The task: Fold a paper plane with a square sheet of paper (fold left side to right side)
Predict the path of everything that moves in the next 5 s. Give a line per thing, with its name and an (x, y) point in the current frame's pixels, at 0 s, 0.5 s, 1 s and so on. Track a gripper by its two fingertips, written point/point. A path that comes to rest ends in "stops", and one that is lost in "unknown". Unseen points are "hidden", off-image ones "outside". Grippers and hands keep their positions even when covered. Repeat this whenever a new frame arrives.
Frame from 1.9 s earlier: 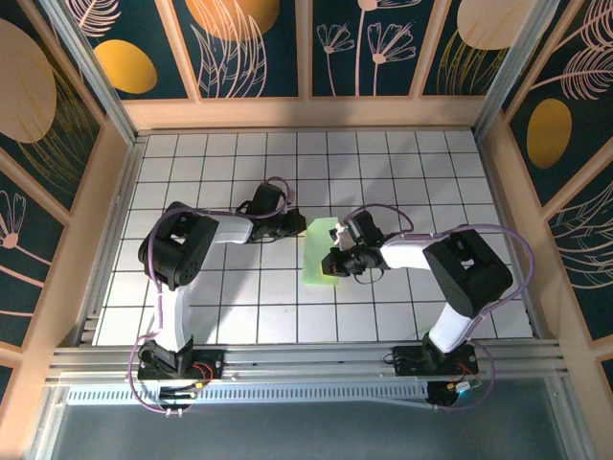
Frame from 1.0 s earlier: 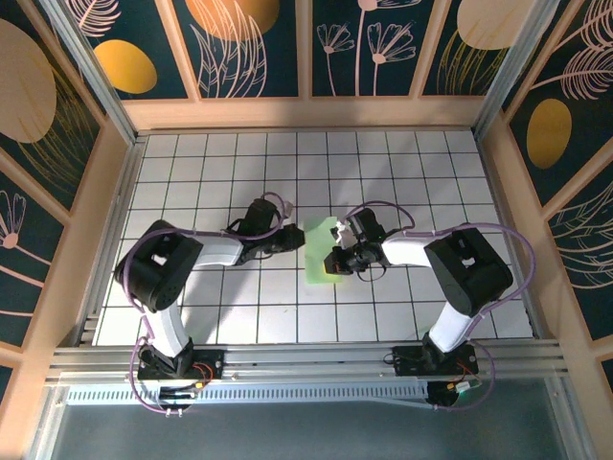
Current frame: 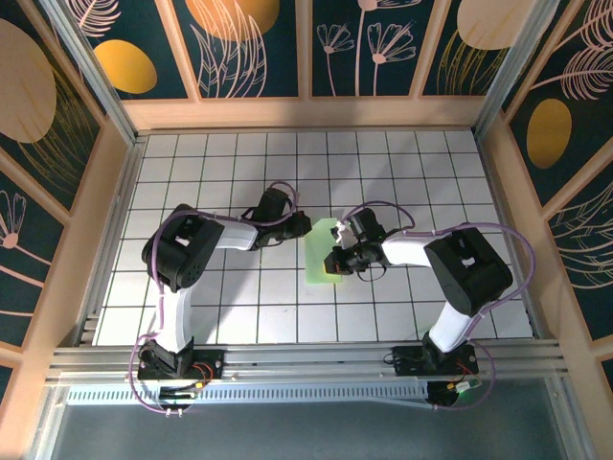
robot's left gripper: (308, 225)/(308, 225) (302, 214)/(302, 214) (292, 219)/(292, 219) (306, 239)/(306, 239) (313, 248)/(313, 248) stops
robot's right gripper: (326, 271)/(326, 271) (326, 271)/(326, 271) (326, 271)/(326, 271) (326, 271)/(326, 271) (326, 271)/(326, 271) (325, 268)/(328, 268) (336, 261)/(347, 264) (334, 272)/(345, 275) (329, 269)/(339, 273) (328, 257)/(336, 261) (332, 250)/(337, 253)

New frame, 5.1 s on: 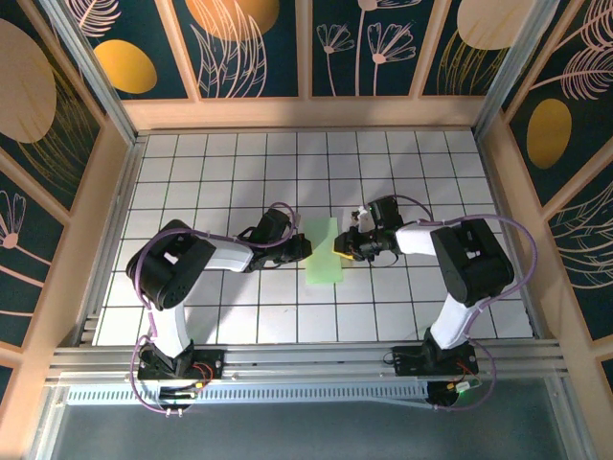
robot's left gripper: (311, 250)/(311, 250) (306, 237)/(313, 236) (295, 245)/(309, 249) (305, 260)/(321, 269) (321, 268)/(337, 280) (330, 263)/(349, 280) (325, 263)/(346, 281) (332, 269)/(336, 272) (333, 265)/(333, 265) (326, 262)/(326, 262) (331, 261)/(331, 261)
robot's right gripper: (333, 250)/(337, 252) (336, 251)/(336, 251) (336, 251)/(336, 251) (336, 251)/(336, 251) (336, 252)/(336, 252) (336, 253)/(336, 253) (336, 253)/(337, 253) (337, 253)/(337, 253) (341, 228)/(350, 233) (360, 249)/(360, 249) (341, 277)/(341, 277)

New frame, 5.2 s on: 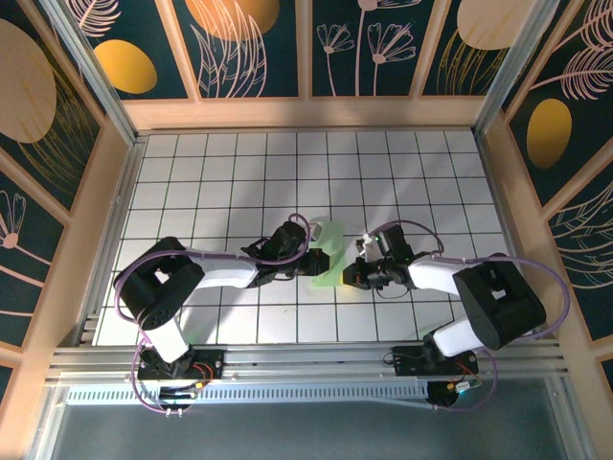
robot's left gripper: (329, 263)/(329, 263) (326, 262)/(326, 262) (317, 263)/(318, 263) stops
robot's right gripper: (341, 281)/(341, 281) (342, 282)/(342, 282) (341, 282)/(341, 282) (341, 281)/(341, 281) (341, 281)/(341, 281) (341, 281)/(341, 281) (341, 281)/(341, 281) (342, 268)/(342, 268) (326, 260)/(327, 260) stops

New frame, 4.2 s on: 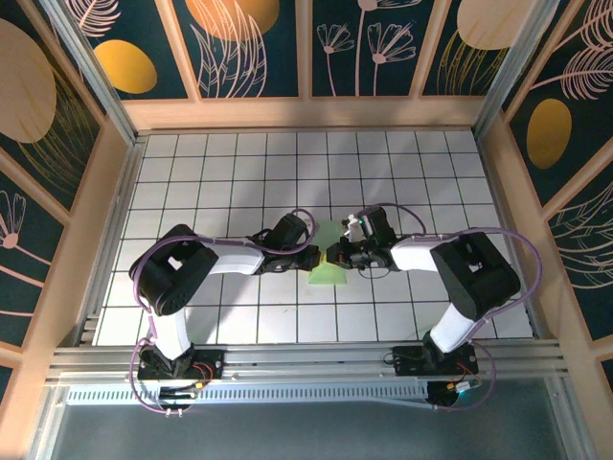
robot's left gripper: (317, 258)/(317, 258) (317, 258)/(317, 258) (317, 259)/(317, 259) (311, 254)/(317, 255) (307, 259)/(309, 260) (317, 271)/(318, 271) stops

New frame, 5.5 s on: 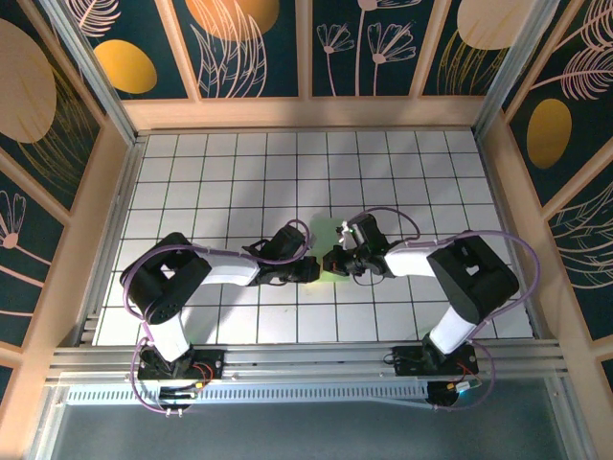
robot's right gripper: (322, 267)/(322, 267) (324, 265)/(324, 265) (329, 259)/(329, 259) (338, 250)/(338, 250) (346, 242)/(346, 242) (356, 229)/(356, 229) (336, 249)/(336, 249) stops

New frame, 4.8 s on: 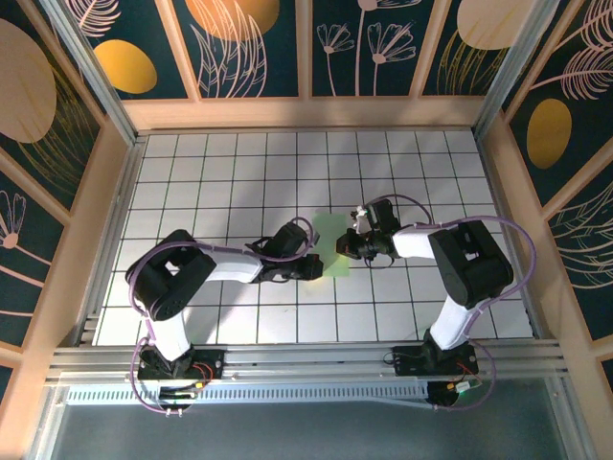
robot's left gripper: (321, 271)/(321, 271) (312, 278)/(312, 278) (295, 258)/(305, 258) (298, 248)/(312, 245) (312, 243)/(319, 242) (318, 242)/(318, 242) (312, 242)/(312, 242) (311, 241)/(311, 241) (309, 246)/(309, 246) (306, 247)/(309, 246) (285, 235)/(299, 232)
robot's right gripper: (336, 250)/(336, 250) (336, 250)/(336, 250) (334, 235)/(343, 238) (349, 232)/(367, 241) (348, 235)/(365, 244) (343, 239)/(358, 247) (330, 242)/(343, 250) (323, 237)/(334, 244) (322, 240)/(329, 245) (323, 243)/(325, 244) (323, 236)/(323, 236)

